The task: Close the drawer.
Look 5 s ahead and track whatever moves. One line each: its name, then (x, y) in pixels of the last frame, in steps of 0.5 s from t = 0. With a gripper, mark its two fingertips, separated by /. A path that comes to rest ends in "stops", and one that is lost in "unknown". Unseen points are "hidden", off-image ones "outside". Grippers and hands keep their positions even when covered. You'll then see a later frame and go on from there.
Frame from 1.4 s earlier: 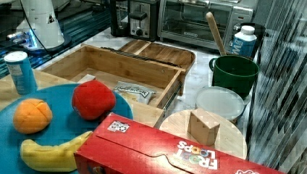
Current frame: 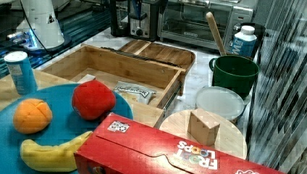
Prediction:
wooden drawer with black handle: (117, 85) (117, 85) (117, 85) (117, 85) (116, 85) (116, 86) (111, 90) (101, 99) (93, 106) (87, 112) (81, 117)
robot gripper: (137, 19)/(140, 18) (146, 32)/(149, 31) (151, 43)/(153, 42) (149, 50)/(152, 49) (146, 56)/(149, 55) (141, 58)/(144, 58) (136, 64)/(139, 63) (132, 73)/(135, 72) (127, 81)/(130, 80) (121, 88)/(124, 86) (116, 94)/(119, 92)

